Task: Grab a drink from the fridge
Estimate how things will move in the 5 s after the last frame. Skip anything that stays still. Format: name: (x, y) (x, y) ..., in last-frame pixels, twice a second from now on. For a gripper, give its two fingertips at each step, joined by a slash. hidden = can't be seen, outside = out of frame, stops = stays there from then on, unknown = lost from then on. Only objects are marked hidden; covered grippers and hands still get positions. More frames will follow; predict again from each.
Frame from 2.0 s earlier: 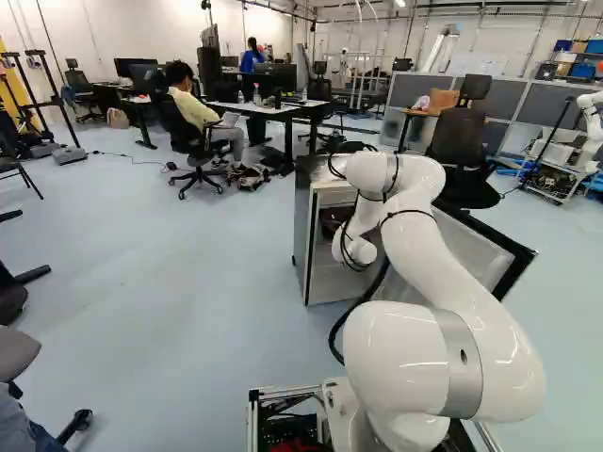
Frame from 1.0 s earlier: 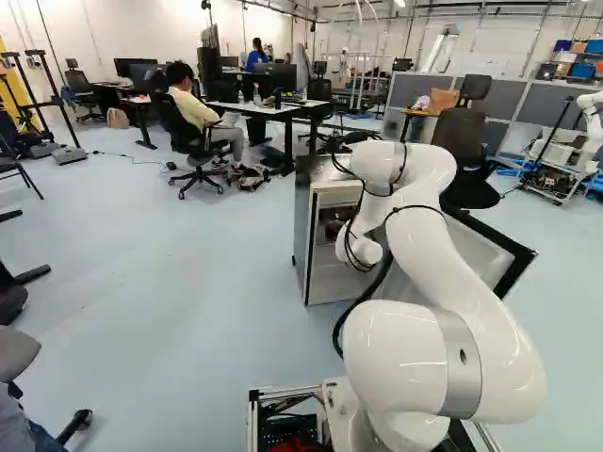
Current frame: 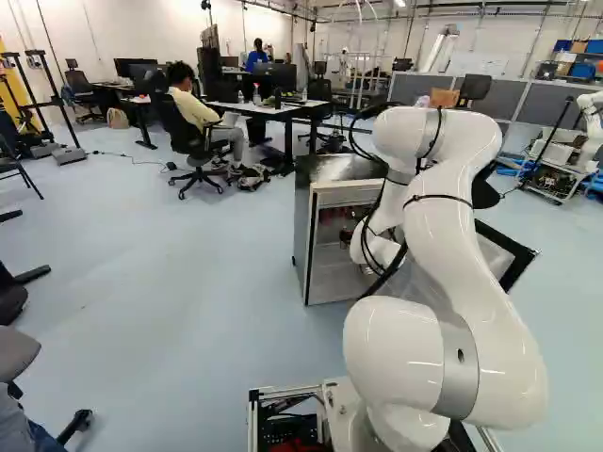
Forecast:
red soda can: (347, 238) (351, 237) (354, 235) (356, 232) (357, 228) (359, 225) (362, 222) (364, 219) (365, 213) (364, 205) (364, 193)
robot's right gripper: (340, 233)/(350, 232) (343, 231)/(354, 231) (346, 229)/(357, 228) (348, 225)/(359, 224) (349, 222)/(361, 221) (351, 219)/(363, 218) (353, 216)/(365, 215) (355, 213)/(367, 212) (356, 208)/(368, 206) (356, 197)/(368, 195) (355, 186)/(368, 184)

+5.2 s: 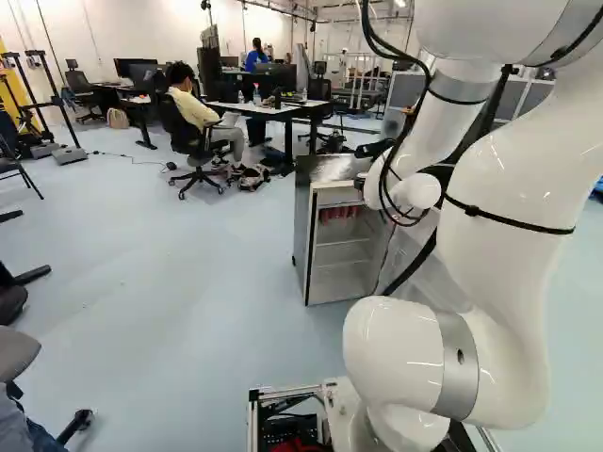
red soda can: (364, 187) (362, 181) (359, 175) (356, 170) (352, 168) stops
robot's right gripper: (355, 181)/(367, 179) (354, 170)/(367, 167) (352, 164)/(364, 161) (348, 161)/(360, 159) (344, 160)/(355, 158) (342, 161)/(354, 159) (342, 163)/(353, 162) (341, 163)/(353, 162) (334, 163)/(361, 161) (335, 167)/(367, 164) (342, 171)/(375, 169)

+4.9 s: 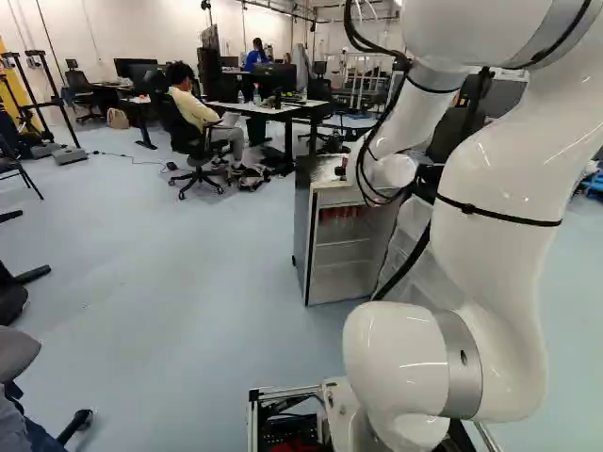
robot's right gripper: (339, 170)/(373, 168) (352, 172)/(387, 171) (366, 173)/(402, 173) (380, 176)/(417, 177) (393, 178)/(432, 180) (407, 179)/(446, 183) (421, 180)/(461, 185) (437, 177)/(480, 182) (452, 179)/(496, 187) (461, 185)/(505, 195) (459, 195)/(502, 208)

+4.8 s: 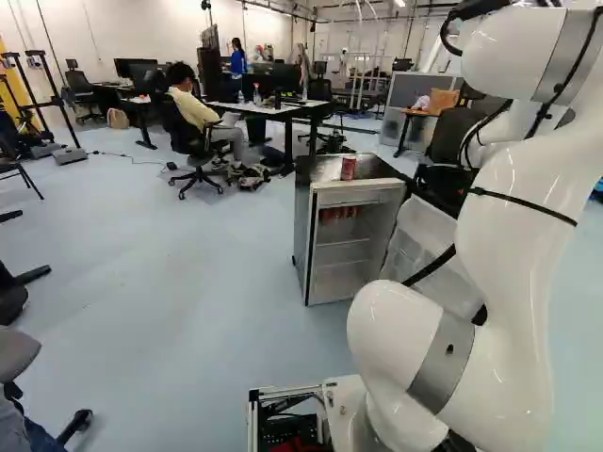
black mini fridge door: (449, 271) (449, 271) (449, 271) (449, 271) (446, 272) (434, 274) (424, 276) (415, 278) (406, 278) (396, 278) (388, 278)
robot's right gripper: (460, 191)/(504, 203) (458, 201)/(499, 215) (454, 206)/(495, 222) (455, 208)/(496, 224) (454, 212)/(496, 229) (451, 217)/(494, 234) (447, 221)/(491, 239) (442, 227)/(487, 245) (437, 235)/(486, 251) (428, 240)/(478, 251) (421, 245)/(471, 249)

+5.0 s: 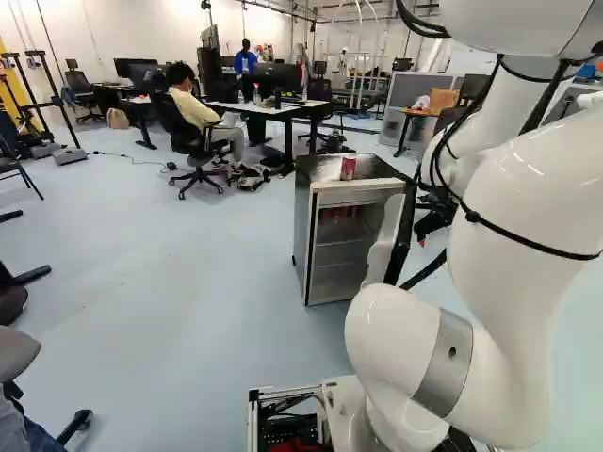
black mini fridge door: (388, 278) (381, 277) (376, 276) (374, 275) (372, 274) (369, 272) (366, 270) (364, 267) (362, 265) (361, 262) (359, 260)
robot's right gripper: (421, 245)/(471, 249) (415, 246)/(462, 243) (411, 243)/(453, 232) (406, 245)/(441, 229) (400, 241)/(429, 219) (393, 237)/(420, 215) (386, 233)/(412, 211) (380, 229)/(405, 207) (374, 226)/(399, 205) (367, 224)/(395, 206) (360, 222)/(390, 207)

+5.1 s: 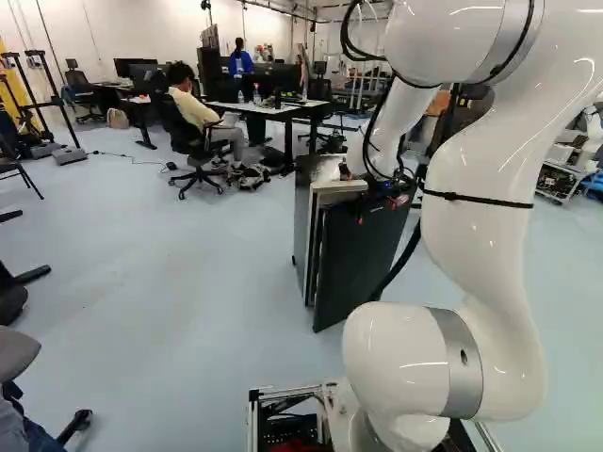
black mini fridge door: (359, 259) (358, 256) (357, 253) (357, 251) stops
robot's right gripper: (359, 221)/(389, 207) (352, 219)/(383, 209) (346, 217)/(378, 210) (344, 216)/(377, 209) (343, 212)/(375, 206) (341, 208)/(373, 202) (342, 209)/(374, 203) (345, 215)/(378, 208) (344, 207)/(378, 201) (340, 190)/(374, 185) (337, 171)/(370, 166)

